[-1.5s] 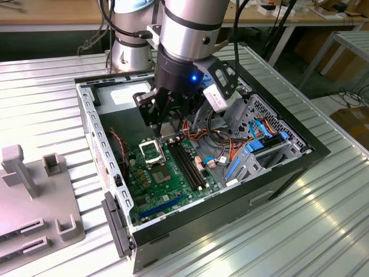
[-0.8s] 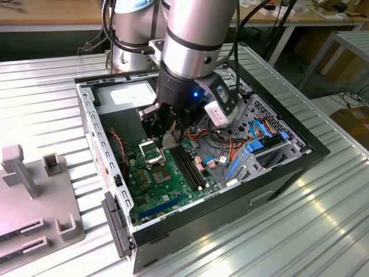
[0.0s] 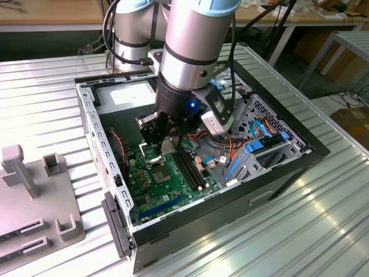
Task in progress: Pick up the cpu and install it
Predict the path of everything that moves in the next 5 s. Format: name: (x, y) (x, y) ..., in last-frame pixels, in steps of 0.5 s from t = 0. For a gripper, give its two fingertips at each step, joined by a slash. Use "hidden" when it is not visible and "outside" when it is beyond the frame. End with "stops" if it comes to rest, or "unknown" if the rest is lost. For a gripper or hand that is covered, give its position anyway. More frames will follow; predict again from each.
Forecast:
square silver CPU: (167, 147) (167, 150) (166, 153) (165, 156) (164, 158) (164, 161) (163, 164) (163, 165) (162, 167) stops
gripper: (174, 146)/(157, 151) (173, 149)/(157, 154) (172, 153)/(156, 158) (171, 155)/(156, 160) (171, 158)/(155, 163) (170, 160)/(155, 166) (169, 163)/(154, 168) (168, 164)/(153, 169) (168, 165)/(153, 171) (169, 169)/(154, 174) (168, 171)/(153, 175)

